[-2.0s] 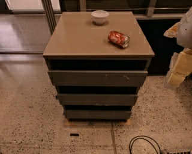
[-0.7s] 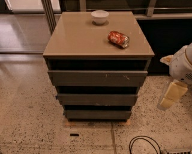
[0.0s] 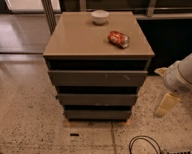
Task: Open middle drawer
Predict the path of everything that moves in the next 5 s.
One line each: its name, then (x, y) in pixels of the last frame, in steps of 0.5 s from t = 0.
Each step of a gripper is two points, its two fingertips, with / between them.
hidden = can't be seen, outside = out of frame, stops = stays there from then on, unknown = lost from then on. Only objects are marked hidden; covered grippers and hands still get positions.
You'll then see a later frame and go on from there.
robot gripper: (155, 71)/(157, 116) (152, 79)/(151, 123) (147, 87)/(139, 128) (134, 93)/(128, 131) (122, 100)/(122, 138) (120, 103)/(123, 141) (118, 105)/(123, 145) (119, 106)/(126, 146) (120, 105)/(127, 145) (122, 104)/(126, 141) (123, 103)/(125, 137)

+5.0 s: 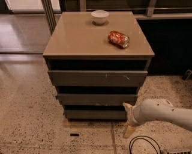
robot gripper: (123, 103)/(125, 137) (123, 101)/(124, 133) (116, 97)/(117, 128) (108, 94)/(110, 122) (109, 93)/(109, 120) (110, 92)/(109, 118) (110, 91)/(108, 117) (108, 93)/(108, 119) (104, 97)/(108, 124) (104, 97)/(108, 123) (104, 94)/(107, 121)

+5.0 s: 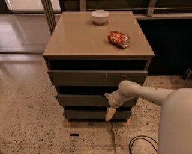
grey drawer: (97, 98) (97, 98) (97, 99) (97, 100) (97, 100) (97, 100) (97, 100) (97, 102) (97, 103) (97, 105) (97, 106)
robot gripper: (104, 94)/(107, 121) (105, 94)/(106, 120) (105, 94)/(107, 121) (106, 95)/(107, 122) (105, 96)/(108, 122) (104, 97)/(108, 122) (104, 97)/(108, 122) (104, 99)/(109, 126) (105, 102)/(110, 129) (106, 105)/(112, 132) (108, 108)/(115, 135)

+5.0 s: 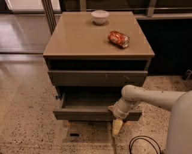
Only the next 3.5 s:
grey drawer: (97, 106) (97, 109) (97, 110) (97, 111) (97, 112) (97, 114) (97, 115) (97, 117)
robot gripper: (108, 108)/(115, 135) (111, 114)/(119, 142) (111, 115)/(120, 145) (111, 117)/(120, 147) (111, 121)/(121, 151) (113, 124)/(124, 153) (113, 125)/(125, 153) (114, 129)/(127, 153)

